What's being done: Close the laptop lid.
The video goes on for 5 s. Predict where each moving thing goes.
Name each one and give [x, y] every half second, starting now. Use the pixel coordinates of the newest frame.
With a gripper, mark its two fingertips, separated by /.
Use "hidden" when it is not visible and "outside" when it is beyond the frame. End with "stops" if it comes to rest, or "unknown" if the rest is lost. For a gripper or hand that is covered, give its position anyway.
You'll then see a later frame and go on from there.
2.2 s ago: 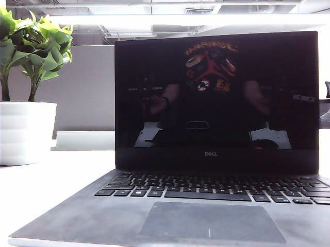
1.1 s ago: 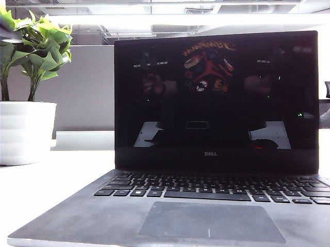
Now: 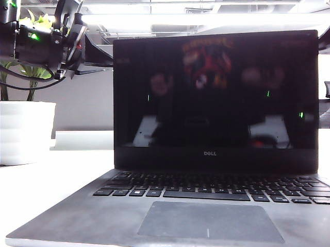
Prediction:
silver Dell laptop: [205, 147] [201, 144] [196, 140] [191, 142] [185, 167] [186, 193] [190, 205] stops
robot's left gripper: [119, 63]/[119, 63] [119, 59]/[119, 59] [117, 54]/[117, 54] [113, 76]/[113, 76] [96, 121]/[96, 121] [63, 179]/[63, 179] [88, 130]/[88, 130] [38, 12]/[38, 12] outside outside outside
robot's right gripper: [305, 51]/[305, 51] [297, 55]/[297, 55] [292, 65]/[292, 65] [291, 78]/[291, 78] [304, 109]/[304, 109] outside [326, 113]/[326, 113] outside outside stops

